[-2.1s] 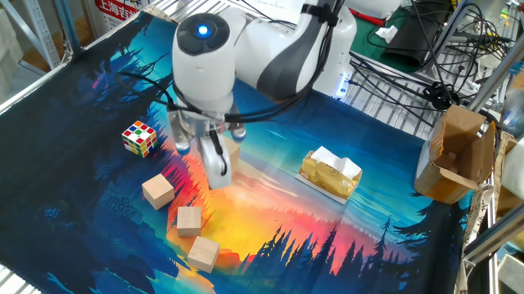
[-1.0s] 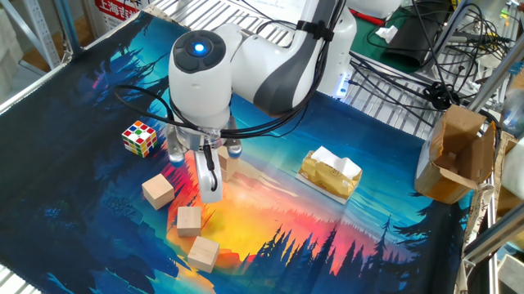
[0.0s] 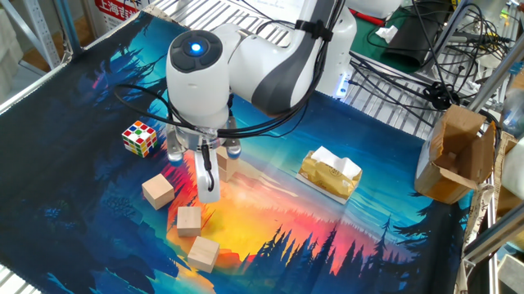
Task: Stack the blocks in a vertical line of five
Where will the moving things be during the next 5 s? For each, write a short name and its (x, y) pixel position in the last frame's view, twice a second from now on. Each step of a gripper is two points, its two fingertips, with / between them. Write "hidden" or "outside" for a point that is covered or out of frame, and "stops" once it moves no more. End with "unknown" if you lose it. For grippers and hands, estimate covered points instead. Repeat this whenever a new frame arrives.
gripper: (204, 165)/(209, 199) (205, 166)/(209, 199) (205, 169)/(208, 202) (203, 174)/(204, 208) (201, 185)/(201, 219) (197, 191)/(197, 226) (194, 195)/(194, 230) (192, 198)/(192, 232) (192, 198)/(192, 233) (188, 202)/(189, 236) (190, 204)/(191, 238)

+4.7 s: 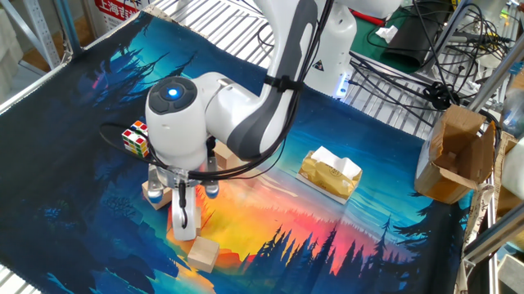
wooden block: (189, 221) (189, 221) (189, 221) (189, 221) (189, 221) (189, 221) (189, 220) (189, 219) (190, 214) (192, 205) (194, 194)
gripper: (189, 203)/(189, 237) (190, 204)/(191, 237) (190, 203)/(192, 235) (189, 202)/(191, 235) (189, 202)/(191, 235) (189, 202)/(191, 235) (189, 202)/(191, 235) (189, 202)/(191, 235) (190, 206)/(192, 224) (191, 194)/(198, 211) (193, 182)/(204, 198)

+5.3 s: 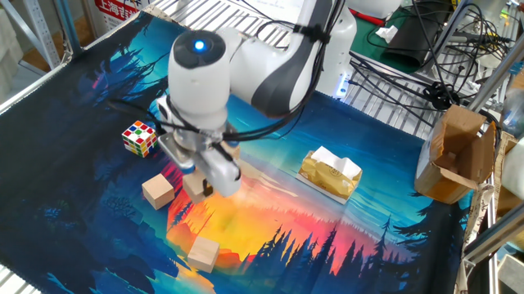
wooden block: (197, 186) (203, 167) (209, 154) (213, 150) (219, 146) (221, 143) (224, 140) stops
gripper: (194, 177)/(206, 192) (194, 164)/(210, 177) (201, 147)/(219, 157) (205, 144)/(223, 154) (212, 140)/(230, 150) (214, 138)/(232, 147) (216, 134)/(234, 143) (217, 134)/(234, 142) (217, 134)/(234, 142) (217, 133)/(234, 143) (220, 130)/(238, 139)

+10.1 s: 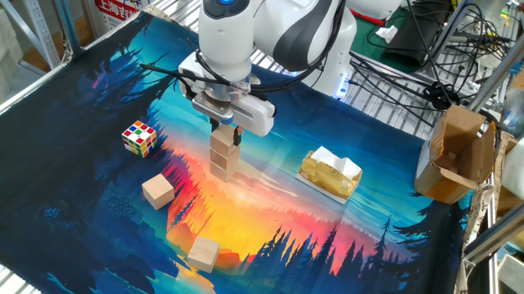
gripper: (218, 134)/(235, 142) (218, 133)/(235, 143) (218, 134)/(235, 143) (218, 134)/(235, 143) (212, 131)/(240, 146) (207, 129)/(238, 147) (203, 133)/(232, 154) (205, 146)/(233, 170) (204, 151)/(230, 176) stops

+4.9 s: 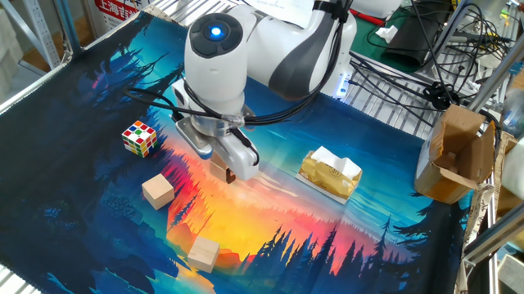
gripper: (205, 152)/(229, 179) (207, 153)/(230, 180) (208, 154)/(230, 180) (214, 171)/(234, 200) (217, 182)/(235, 212) (214, 208)/(227, 243) (214, 216)/(221, 253) (213, 220)/(217, 258) (213, 225)/(212, 264) (212, 229)/(210, 268) (213, 233)/(208, 271)

